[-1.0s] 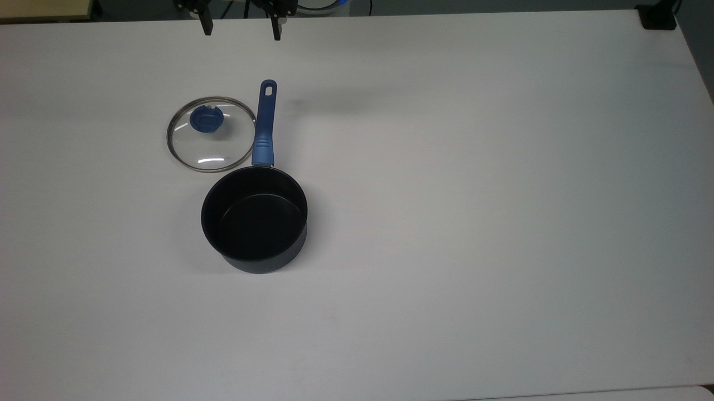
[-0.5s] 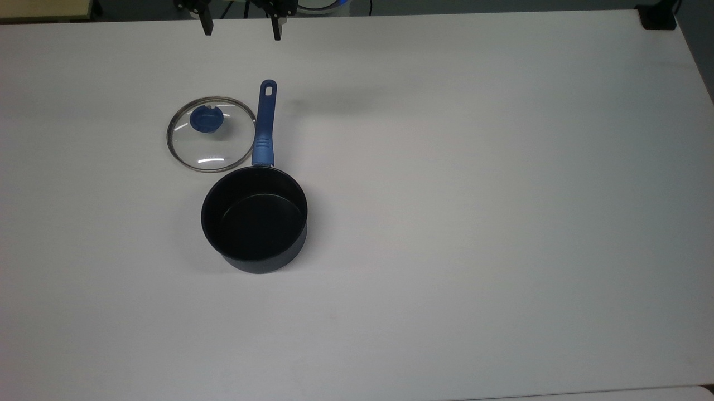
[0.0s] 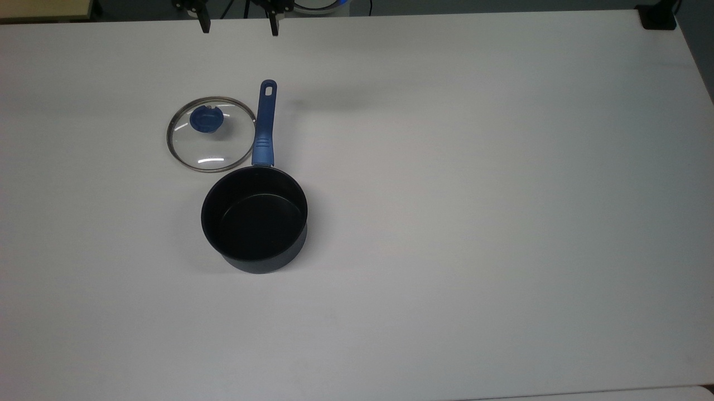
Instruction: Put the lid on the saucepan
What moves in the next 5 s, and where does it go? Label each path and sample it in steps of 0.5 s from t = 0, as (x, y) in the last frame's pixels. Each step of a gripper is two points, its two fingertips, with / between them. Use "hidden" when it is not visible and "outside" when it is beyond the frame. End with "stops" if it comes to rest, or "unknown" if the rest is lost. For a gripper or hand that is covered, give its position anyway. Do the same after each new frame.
glass lid with blue knob: (212, 133) (212, 133) (212, 133) (212, 133) (212, 133) (211, 132) (197, 125) (160, 107) (193, 151) (241, 187) (253, 209)
gripper: (210, 30)/(272, 32) (163, 25)/(221, 23) (145, 77)/(196, 78) (175, 111)/(221, 118) (180, 113)/(225, 121) (193, 121)/(233, 128) (188, 122)/(220, 127) (128, 82)/(164, 92) (181, 137)/(210, 159) (230, 161)/(254, 187) (241, 186)/(264, 212)

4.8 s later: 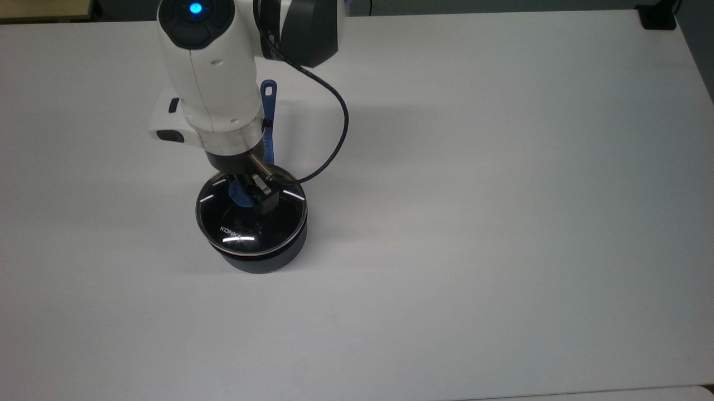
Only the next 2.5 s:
gripper: (239, 182)/(262, 208) (246, 188)/(269, 214) (234, 178)/(267, 216) (178, 60)/(214, 99) outside/(245, 24) (189, 10)/(252, 15)

